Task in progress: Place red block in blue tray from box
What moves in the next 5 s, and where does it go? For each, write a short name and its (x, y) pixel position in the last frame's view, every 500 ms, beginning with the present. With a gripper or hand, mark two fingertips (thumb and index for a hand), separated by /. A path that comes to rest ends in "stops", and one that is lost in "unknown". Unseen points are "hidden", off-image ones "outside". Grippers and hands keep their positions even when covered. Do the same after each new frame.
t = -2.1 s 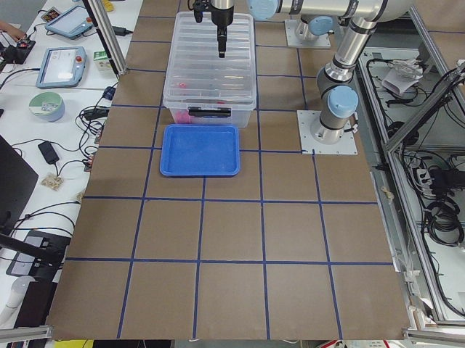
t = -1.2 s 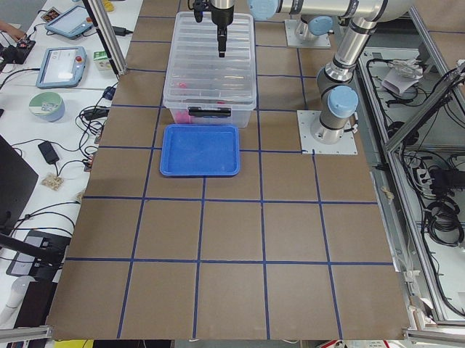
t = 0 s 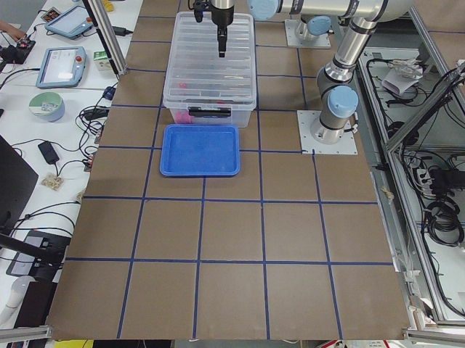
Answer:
clear plastic box lid: (211, 58) (212, 50) (213, 43) (214, 35) (214, 32) (214, 30) stops
robot's left gripper: (222, 58)/(221, 43) (222, 58)/(221, 43) (222, 58)/(221, 43) (222, 58)/(221, 43) (222, 58)/(221, 43) (221, 58)/(221, 43) (223, 59)/(223, 43) (219, 79)/(221, 64) (223, 99)/(224, 84) (226, 104)/(226, 90) (225, 105)/(225, 90)
robot's right gripper: (215, 17)/(215, 7) (212, 16)/(213, 6) (212, 11)/(212, 0) (211, 4)/outside outside outside outside outside outside stops

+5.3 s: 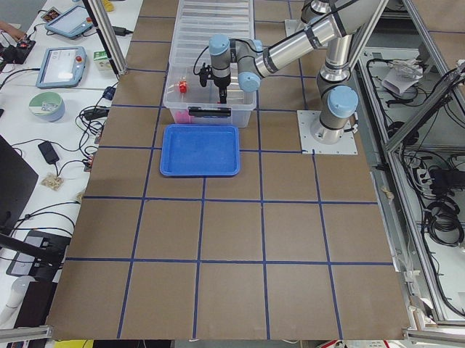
red block: (221, 104) (221, 104) (221, 103) (218, 99) (208, 98) (202, 112) (206, 134) (210, 147) (210, 150) stops
human hand: (20, 41)/(27, 39) (20, 41)/(27, 39) (21, 40)/(27, 38) (24, 28)/(30, 27) stops
robot's left gripper: (224, 108)/(224, 93) (219, 112)/(220, 98) (219, 113)/(219, 106) (214, 105)/(215, 100) (201, 88)/(201, 82) (197, 116)/(197, 109) (203, 150)/(203, 143) (208, 154)/(208, 148) (202, 149)/(203, 134) (196, 120)/(200, 102) (200, 89)/(203, 73)
robot's right gripper: outside outside outside outside outside outside outside outside outside outside (217, 4)/outside

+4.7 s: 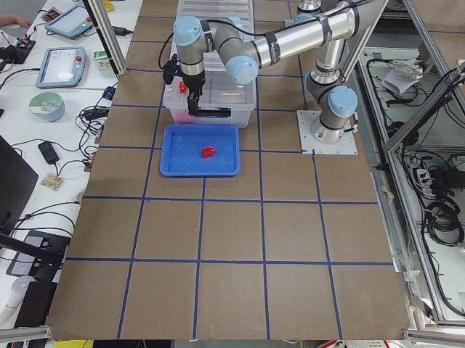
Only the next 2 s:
clear plastic box lid: (214, 30) (213, 40) (212, 55) (212, 60) (212, 60)
robot's left gripper: (197, 107)/(200, 90) (202, 80)/(206, 66) (208, 66)/(211, 52) (211, 59)/(214, 45) (213, 56)/(216, 42)
robot's right gripper: outside (216, 7)/outside (217, 14)/(216, 5) (216, 15)/(215, 6) outside

